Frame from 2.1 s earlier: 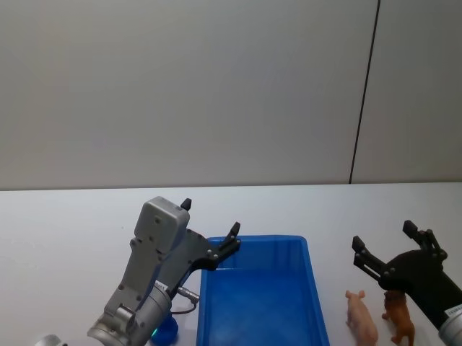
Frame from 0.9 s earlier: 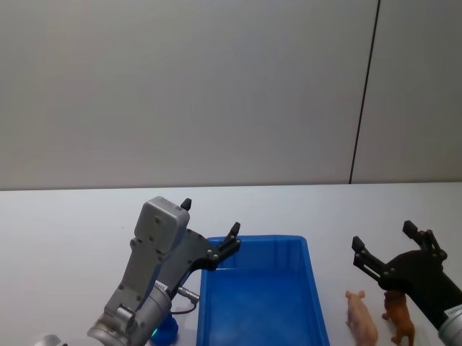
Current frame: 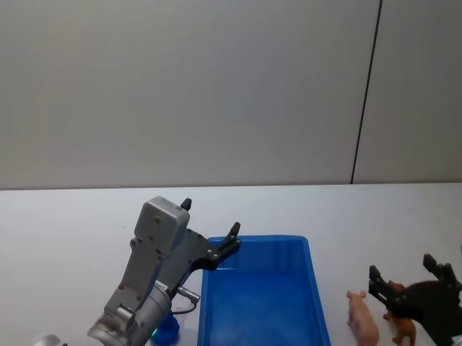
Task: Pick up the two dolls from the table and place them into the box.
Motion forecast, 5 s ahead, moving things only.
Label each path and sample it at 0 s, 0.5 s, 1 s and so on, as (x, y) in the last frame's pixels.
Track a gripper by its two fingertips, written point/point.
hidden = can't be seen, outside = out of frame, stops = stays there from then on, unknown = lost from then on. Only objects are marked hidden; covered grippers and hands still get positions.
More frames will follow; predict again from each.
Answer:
brown toy lion: (398, 313) (398, 313) (398, 313) (398, 313) (385, 292) (372, 272) (315, 253) (297, 281) (279, 309) stops
robot's right gripper: (373, 271)/(423, 260) (384, 293)/(434, 283) (384, 312)/(433, 304) (384, 325)/(413, 319) (387, 322)/(401, 319) (366, 288)/(379, 284) (309, 271)/(322, 266) (264, 278)/(292, 263) (281, 279)/(324, 261) (327, 286)/(374, 273) (343, 309)/(391, 298)

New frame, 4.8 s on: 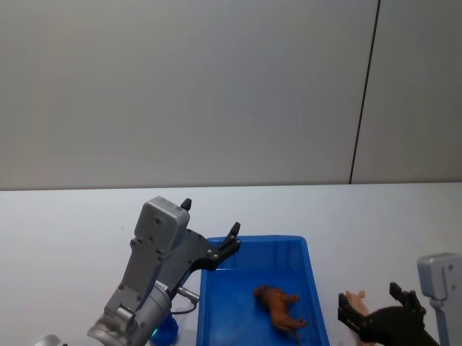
pink toy pig: (362, 320) (362, 320) (359, 319) (349, 294) (299, 310) (240, 337) (245, 342) stops
robot's left gripper: (187, 203)/(234, 226) (187, 203)/(234, 226) (187, 203)/(234, 226) (187, 203)/(234, 226) (187, 203)/(234, 226) (188, 203)/(234, 226) (187, 203)/(234, 226) (188, 203)/(234, 226) (172, 211)/(218, 232) (142, 244)/(188, 261) (131, 280)/(175, 296)
robot's right gripper: (341, 298)/(389, 287) (342, 323)/(387, 312) (342, 332)/(367, 325) (337, 309)/(354, 303) (310, 272)/(327, 265) (266, 272)/(300, 255) (286, 275)/(330, 257) (326, 279)/(373, 264) (338, 281)/(386, 267) (342, 282)/(391, 268) (343, 281)/(392, 268)

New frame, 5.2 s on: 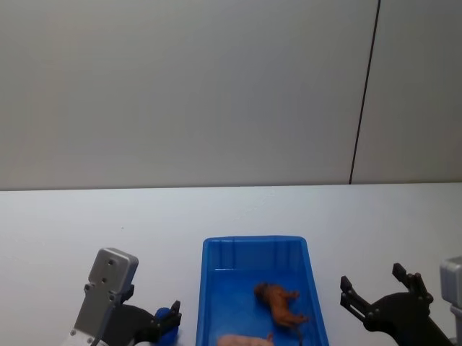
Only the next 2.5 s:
round blue toy: (163, 328) (163, 328) (167, 307) (171, 285) (175, 264) (221, 305)
robot's left gripper: (131, 289)/(174, 306) (142, 304)/(172, 317) (156, 311)/(168, 317) (160, 291)/(168, 295) (174, 253)/(179, 257) (216, 236)/(229, 245)

